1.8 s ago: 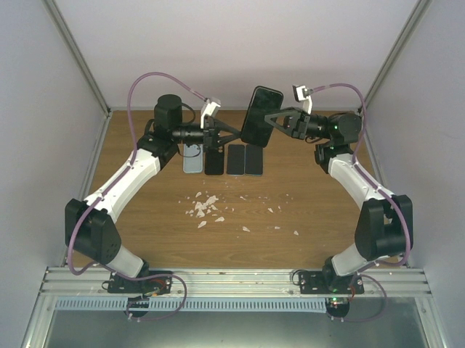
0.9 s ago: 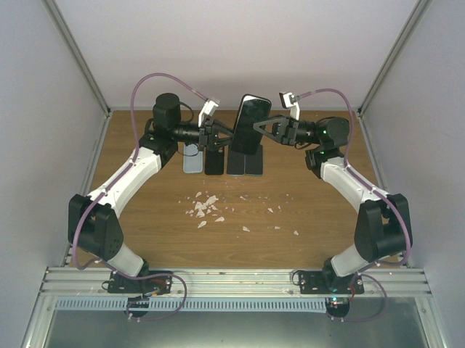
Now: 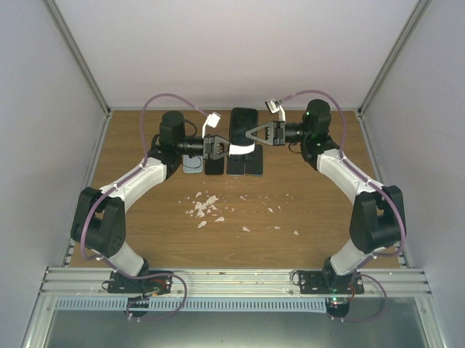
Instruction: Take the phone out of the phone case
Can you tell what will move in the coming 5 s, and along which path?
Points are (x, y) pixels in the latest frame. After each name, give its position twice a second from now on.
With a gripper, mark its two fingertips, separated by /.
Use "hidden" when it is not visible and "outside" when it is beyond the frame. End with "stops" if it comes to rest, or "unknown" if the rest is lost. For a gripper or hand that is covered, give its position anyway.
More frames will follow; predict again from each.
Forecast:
black smartphone: (243, 132) (242, 134) (234, 138) (231, 140) (230, 141) (230, 140) (230, 139) (231, 138) (243, 133) (264, 133) (288, 151)
black phone case: (243, 132) (242, 134) (234, 138) (231, 140) (230, 141) (230, 141) (229, 141) (227, 140) (224, 141) (221, 137) (219, 135)
robot's left gripper: (240, 149)/(240, 149) (240, 149)/(240, 149) (230, 148)/(231, 147) (229, 150)/(230, 149) (230, 150)/(230, 149) (229, 150)/(229, 148) (229, 148)/(229, 146) (229, 146)/(230, 144) (224, 153)/(225, 151) (221, 150)/(222, 149) (219, 148)/(220, 147)
robot's right gripper: (245, 135)/(245, 135) (252, 125)/(254, 124) (246, 132)/(255, 122) (228, 157)/(235, 142) (228, 153)/(233, 142) (229, 151)/(231, 145) (230, 146)/(231, 143) (233, 138)/(234, 136) (240, 128)/(241, 126) (262, 126)/(263, 124) (280, 147)/(281, 145)

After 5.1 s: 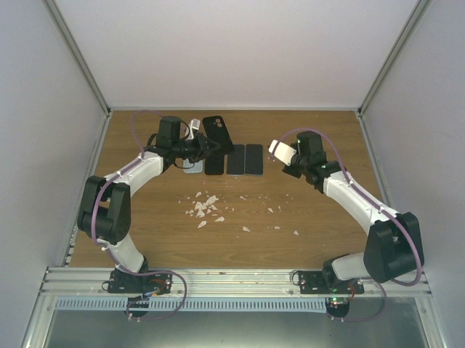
black smartphone: (294, 157) (289, 166) (282, 168) (281, 168) (277, 165) (277, 162) (273, 165) stops
black phone case: (218, 135) (215, 134) (213, 133) (212, 133) (211, 132) (207, 131) (194, 121) (162, 133) (168, 151) (169, 154) (171, 156)
robot's left gripper: (218, 148)/(219, 146) (216, 147)/(217, 146) (213, 145)/(214, 144) (213, 145)/(214, 144) (212, 145)/(213, 144) (207, 144)/(208, 142) (193, 135)/(194, 134) (161, 145)/(163, 144) (166, 162)/(167, 162) (167, 168)/(172, 164) (158, 162)/(175, 157)
robot's right gripper: (285, 155)/(286, 153) (285, 160)/(285, 159) (279, 171)/(279, 170) (278, 175)/(279, 173) (273, 175)/(274, 170) (273, 172)/(275, 162) (266, 180)/(272, 157) (271, 176)/(280, 152) (272, 169)/(285, 146) (271, 170)/(285, 147) (273, 162)/(288, 140)

